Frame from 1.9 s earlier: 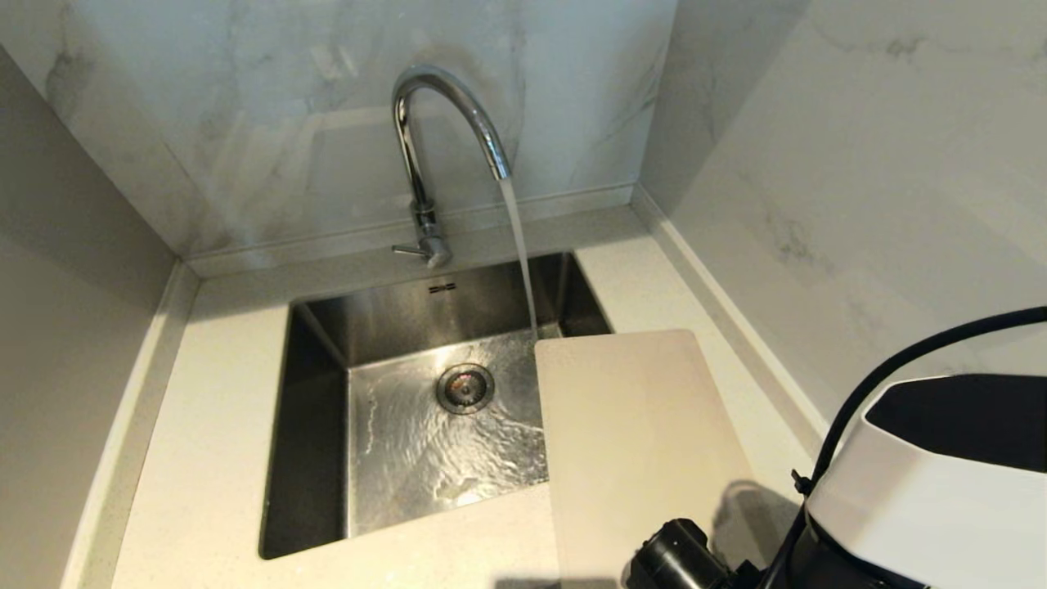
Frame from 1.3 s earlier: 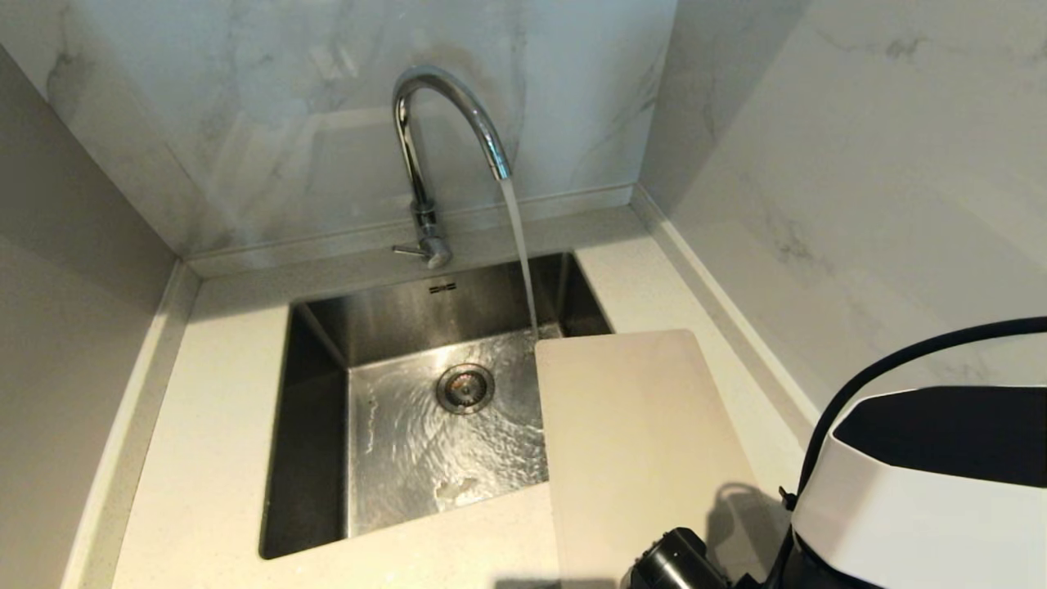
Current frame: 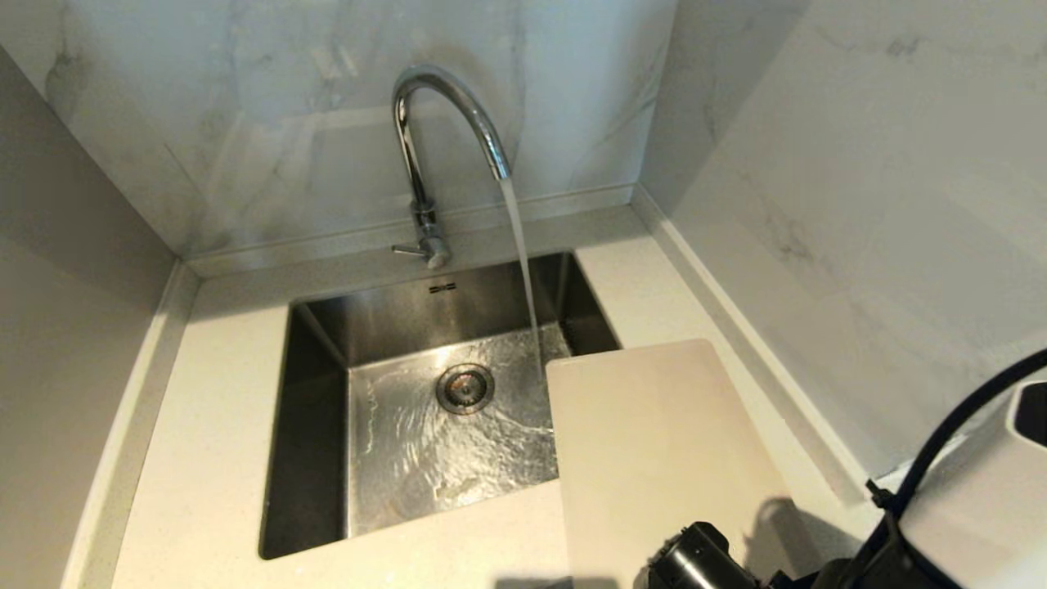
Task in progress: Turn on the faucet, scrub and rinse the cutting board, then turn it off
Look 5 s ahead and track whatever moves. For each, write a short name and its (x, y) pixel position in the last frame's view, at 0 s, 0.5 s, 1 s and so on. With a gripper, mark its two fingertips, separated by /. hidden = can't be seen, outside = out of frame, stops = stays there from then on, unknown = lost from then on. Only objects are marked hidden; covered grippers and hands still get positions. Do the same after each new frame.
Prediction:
beige cutting board: (666, 483) (685, 483) (705, 473) (726, 458) (729, 437) (729, 415) (728, 393) (708, 401) (633, 405) (581, 403) (560, 391)
robot's right gripper: outside outside outside (801, 575)/(791, 558) (824, 541)/(815, 528) (798, 471)/(791, 460) (785, 437)/(780, 425) (765, 432)/(759, 421) (709, 437)/(703, 427) (663, 409)/(656, 401) (653, 382)/(645, 377)

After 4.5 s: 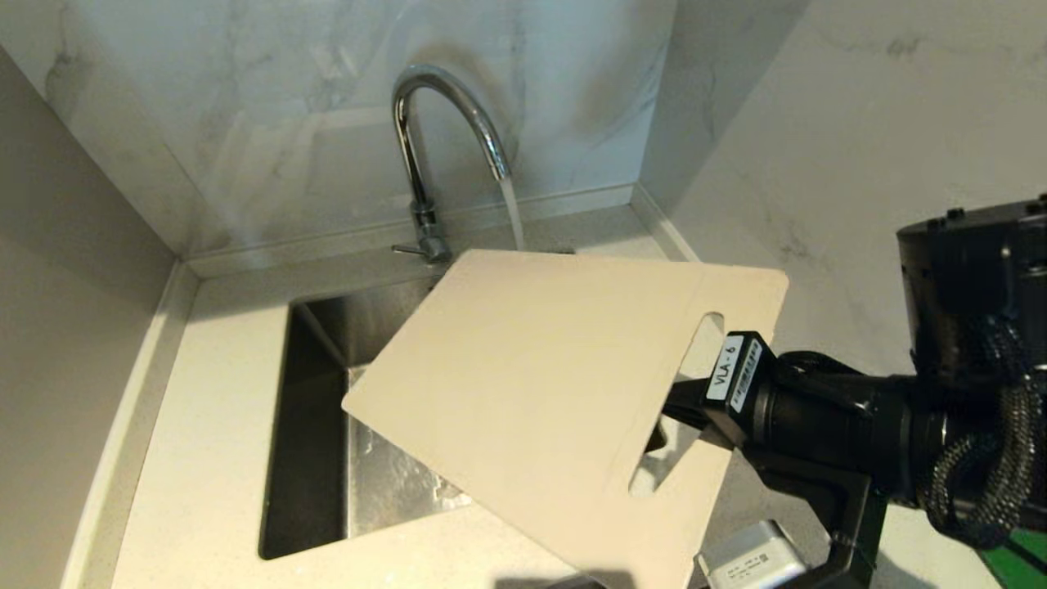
beige cutting board: (578, 402) (558, 392) (543, 409) (524, 398) (504, 388) (486, 378) (486, 383) (488, 384) (489, 384) (498, 379) (514, 375)
yellow and green sponge: hidden hidden hidden hidden hidden hidden hidden hidden (0, 226) (96, 191) (161, 184)
robot's left gripper: outside outside outside outside outside outside outside outside outside (100, 169)/(103, 169) (178, 178)/(180, 177)
robot's right gripper: (660, 404)/(653, 397) (653, 382)/(645, 377) (625, 386)/(616, 383) (585, 386)/(576, 385) (575, 362)/(566, 361) (559, 349)/(549, 348) (559, 353)/(549, 351) (559, 353)/(550, 352) (559, 353)/(550, 351) (569, 353)/(560, 351) (582, 351)/(573, 349)

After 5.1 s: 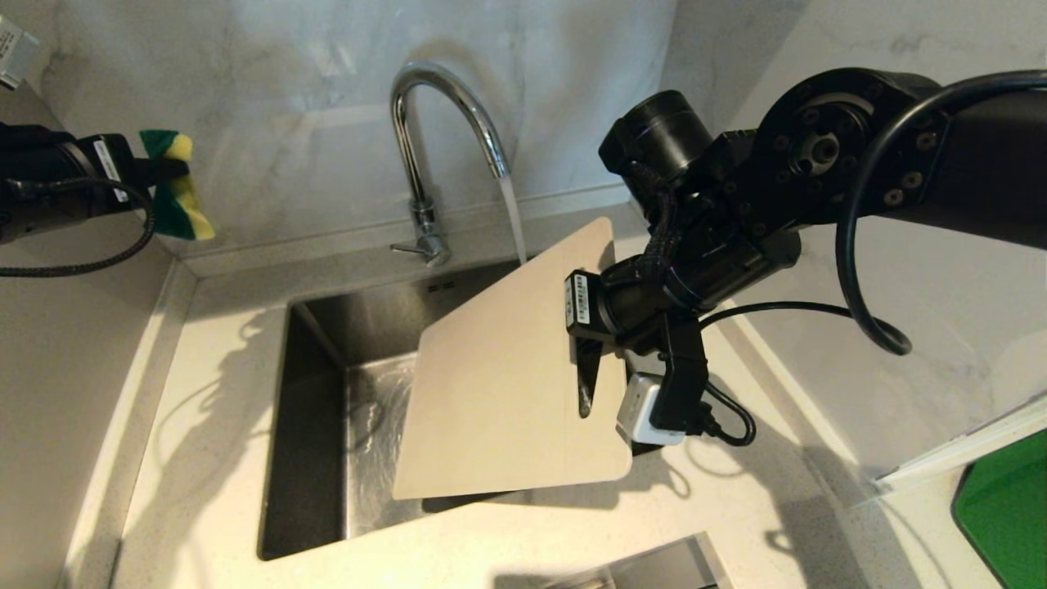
beige cutting board: (519, 375) (520, 364) (519, 347) (520, 334) (523, 326) (522, 324) (523, 326) (508, 343) (481, 348) (469, 347) (461, 347)
yellow and green sponge: (173, 185) (188, 194) (191, 196) (192, 196) (194, 196) (195, 195) (195, 195) (195, 195) (225, 207) (306, 227) (373, 268)
robot's left gripper: (182, 177)/(184, 177) (194, 187)/(197, 187) (197, 192)/(199, 191) (196, 187)/(198, 187) (198, 187)/(200, 186) (198, 186)/(200, 186) (198, 186)/(200, 186) (198, 186)/(200, 186) (221, 196)/(223, 195) (310, 214)/(311, 213) (379, 256)/(380, 255)
robot's right gripper: (585, 351)/(577, 349) (588, 345)/(579, 343) (576, 335)/(569, 333) (587, 316)/(579, 314) (588, 307)/(581, 304) (587, 309)/(581, 306) (587, 310)/(580, 307) (575, 323)/(569, 321) (547, 326)/(540, 324) (539, 325)/(532, 322) (530, 324)/(523, 322)

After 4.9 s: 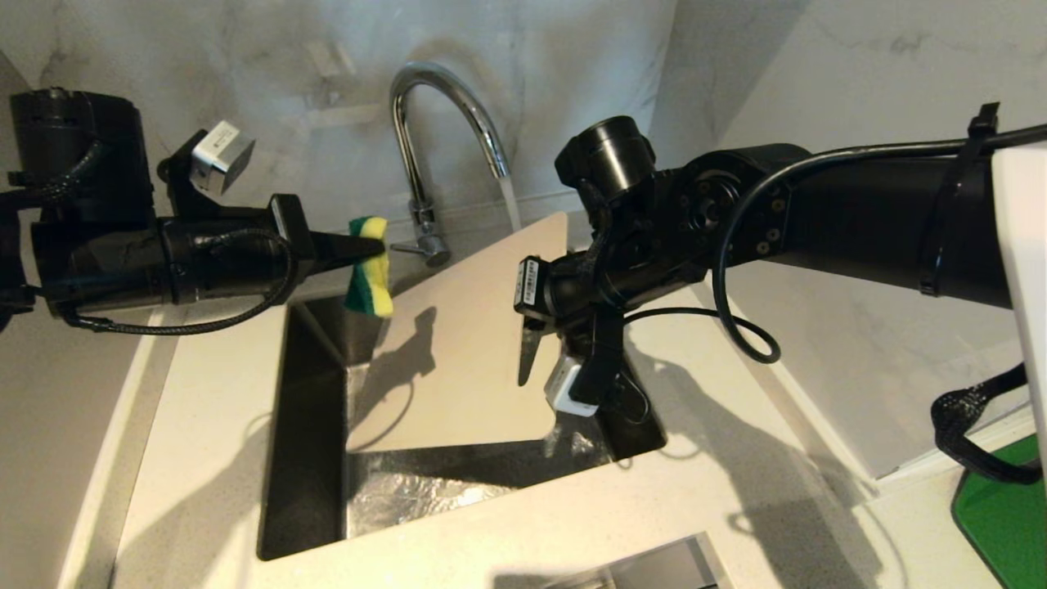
yellow and green sponge: (370, 267) (396, 279) (408, 294) (418, 309) (408, 315) (385, 324) (375, 337) (359, 340) (349, 331) (369, 346) (389, 360)
robot's left gripper: (373, 253)/(374, 252) (399, 268)/(400, 266) (413, 293)/(414, 292) (422, 300)/(424, 299) (409, 301)/(410, 299) (382, 312)/(383, 311) (370, 334)/(371, 333) (354, 338)/(355, 337) (349, 302)/(349, 301) (424, 308)/(425, 307) (430, 348)/(431, 347)

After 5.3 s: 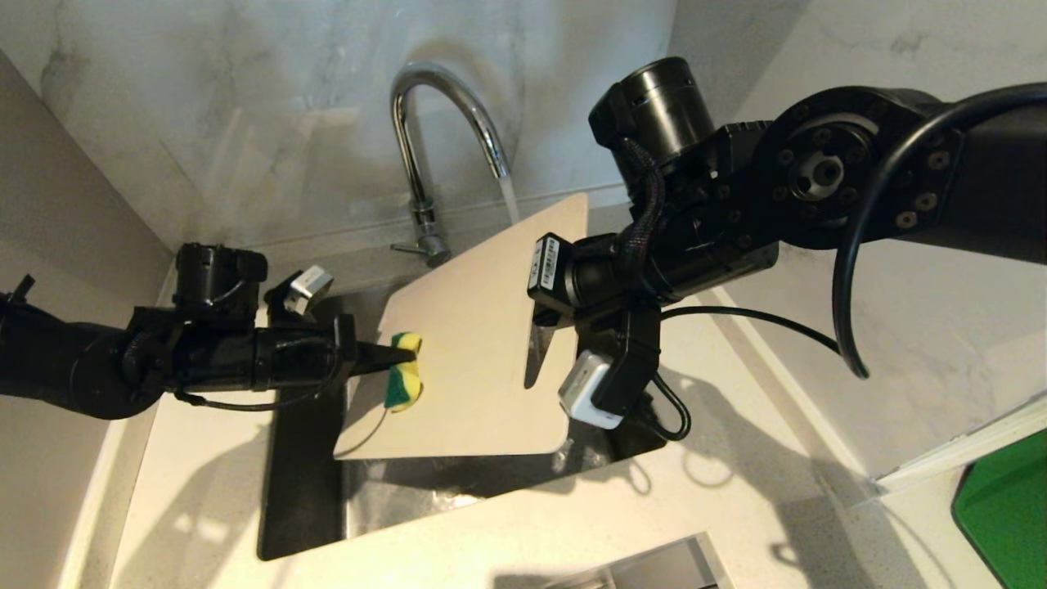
beige cutting board: (469, 339) (465, 320) (460, 324) (460, 329) (462, 326) (463, 322) (467, 323) (475, 326) (479, 327) (486, 345) (492, 357)
yellow and green sponge: (402, 370) (344, 381) (309, 375) (312, 337) (365, 349) (397, 378) (383, 400) (341, 411) (302, 414) (271, 357) (254, 281)
robot's left gripper: (406, 362)/(407, 361) (339, 377)/(340, 376) (315, 370)/(315, 369) (305, 319)/(306, 318) (379, 323)/(380, 321) (409, 367)/(410, 366) (399, 393)/(400, 392) (345, 403)/(346, 402) (308, 415)/(309, 414) (278, 351)/(278, 350) (261, 260)/(260, 258)
robot's right gripper: (538, 319)/(531, 316) (539, 301)/(532, 297) (541, 305)/(534, 301) (543, 313)/(536, 310) (543, 309)/(535, 305) (547, 303)/(539, 299) (549, 303)/(542, 299) (555, 309)/(548, 305) (563, 307)/(556, 303) (569, 320)/(562, 316) (576, 331)/(569, 328)

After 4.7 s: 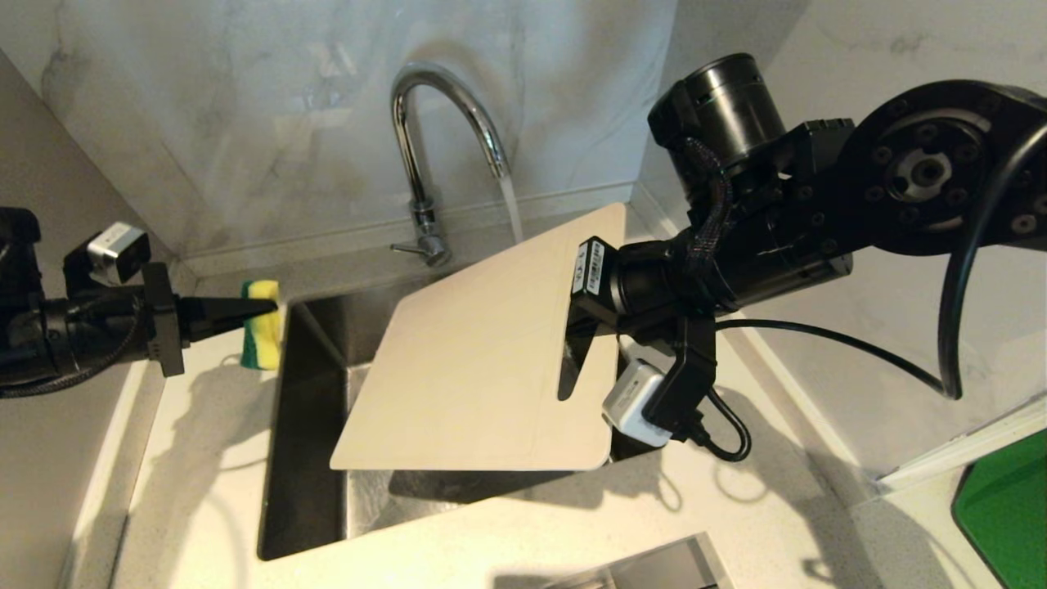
yellow and green sponge: (262, 324) (250, 260) (242, 255) (242, 256) stops
robot's left gripper: (268, 315)/(268, 314) (257, 246)/(256, 244) stops
robot's right gripper: (570, 330)/(563, 326) (573, 334)/(566, 330) (558, 332)/(551, 330) (530, 346)/(524, 344) (548, 325)/(542, 323) (550, 329)/(546, 327) (557, 333)/(553, 331) (560, 330)/(556, 328) (560, 333)/(556, 331) (561, 331)/(556, 329) (553, 337)/(548, 335)

